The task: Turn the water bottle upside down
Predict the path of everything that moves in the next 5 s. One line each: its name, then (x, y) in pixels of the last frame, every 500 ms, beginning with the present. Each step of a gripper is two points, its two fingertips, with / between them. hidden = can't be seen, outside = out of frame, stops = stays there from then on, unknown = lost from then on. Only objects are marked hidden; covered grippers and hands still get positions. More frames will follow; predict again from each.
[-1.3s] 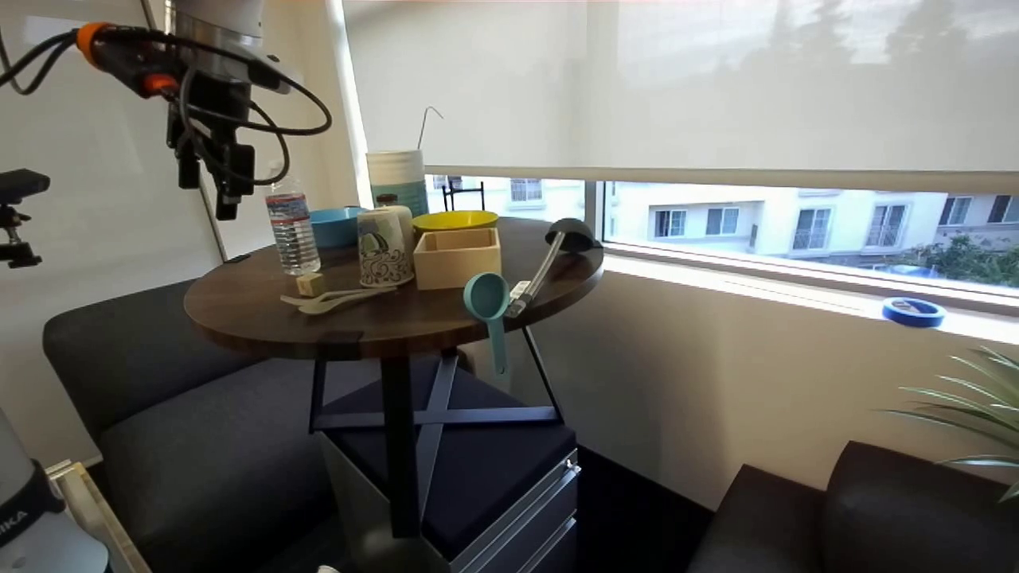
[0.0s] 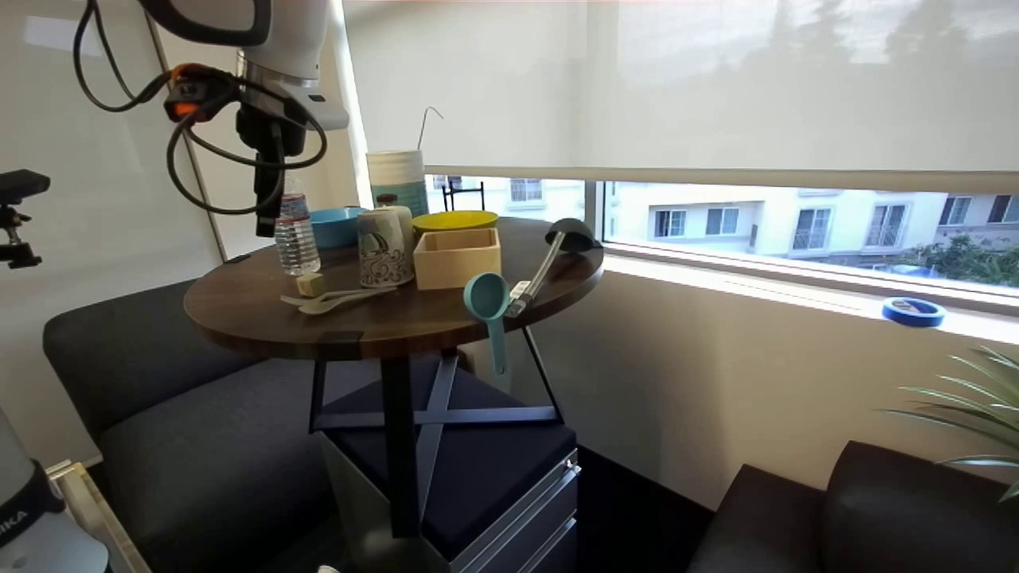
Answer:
clear plastic water bottle: (291, 224) (291, 224) (291, 224) (291, 224) (282, 224) (279, 224) (277, 224) (275, 224) (274, 224) (264, 224) (260, 229)
gripper: (266, 235)/(267, 207) (276, 236)/(289, 204) (279, 235)/(306, 208) (280, 232)/(313, 209) (266, 231)/(301, 211) (260, 232)/(297, 214) (254, 236)/(293, 221) (257, 239)/(286, 228) (261, 235)/(281, 228) (256, 236)/(273, 227) (248, 242)/(258, 231)

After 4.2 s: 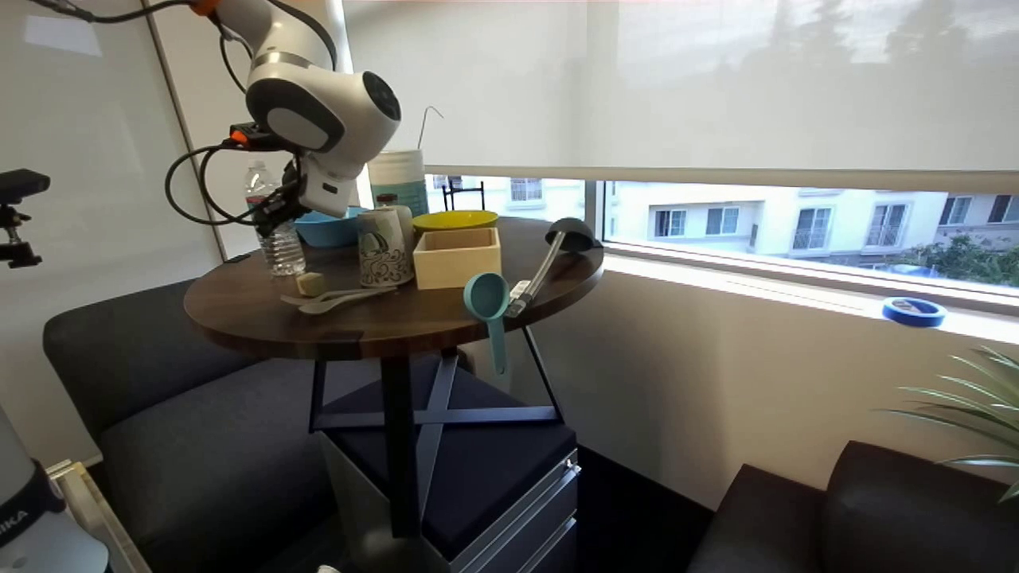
clear plastic water bottle: (274, 223) (257, 224) (263, 232) (284, 238) (283, 241) (277, 254) stops
gripper: (262, 236)/(281, 228) (250, 238)/(265, 228) (254, 245)/(262, 234) (292, 249)/(294, 237) (293, 252)/(294, 240) (272, 260)/(277, 239) (271, 257)/(277, 234) (294, 250)/(293, 225) (300, 259)/(297, 235) (315, 262)/(310, 239) (322, 265)/(316, 243)

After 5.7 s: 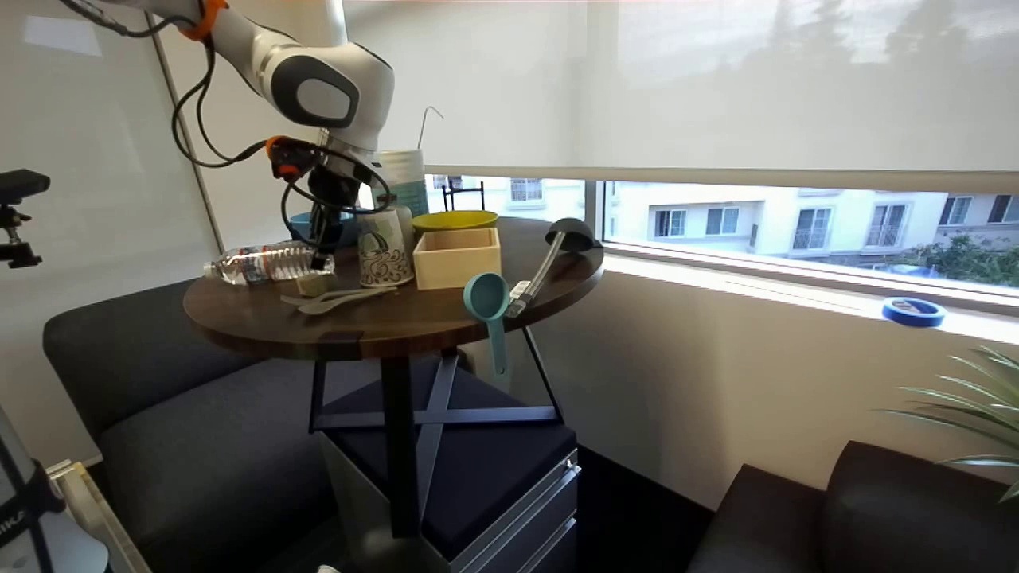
clear plastic water bottle: (274, 261) (273, 260) (267, 250) (262, 237) (263, 228) (269, 219) (273, 216) (273, 217) (277, 216) (284, 212) (290, 209)
gripper: (316, 269)/(313, 253) (315, 265)/(313, 254) (309, 250)/(304, 240) (302, 223)/(293, 213) (288, 202)/(273, 194) (285, 187)/(266, 181) (297, 189)/(278, 184) (296, 188)/(276, 184) (296, 181)/(274, 180) (303, 171)/(281, 172) (301, 172)/(279, 173)

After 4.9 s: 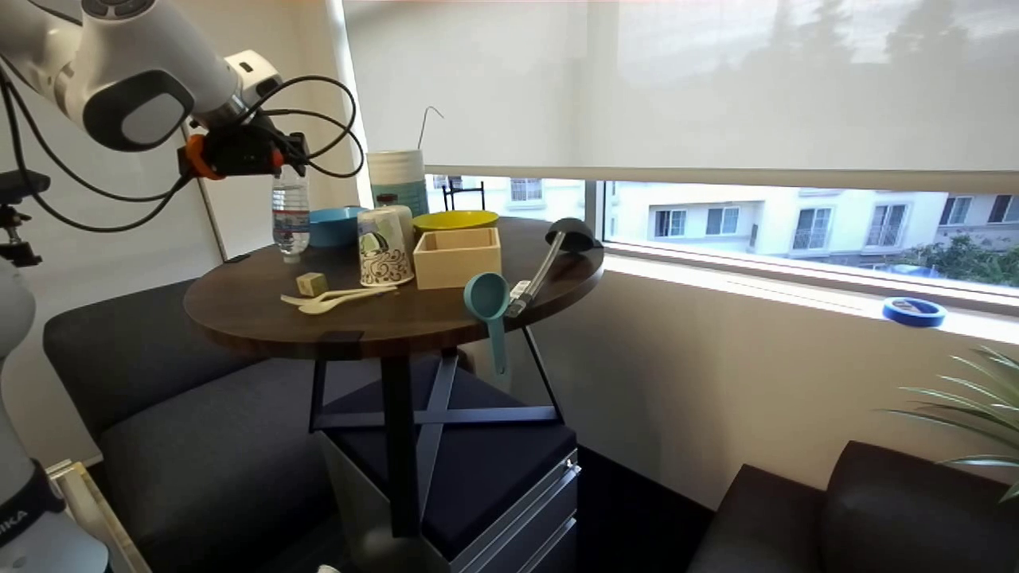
gripper: (301, 172)/(279, 173) (297, 174)/(275, 176) (296, 173)/(274, 176) (304, 171)/(264, 175) (307, 168)/(261, 174) (310, 158)/(264, 166) (305, 153)/(259, 163) (300, 155)/(254, 165) (289, 156)/(240, 164) (279, 149)/(226, 150) (260, 124)/(207, 113)

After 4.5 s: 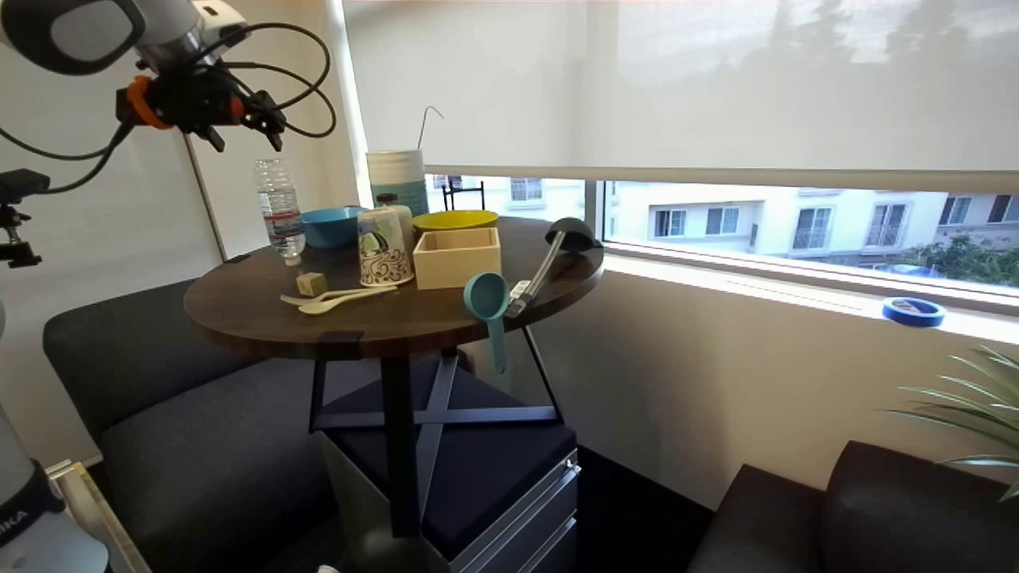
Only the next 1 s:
gripper: (278, 147)/(225, 147) (259, 123)/(207, 111) (245, 117)/(193, 103)

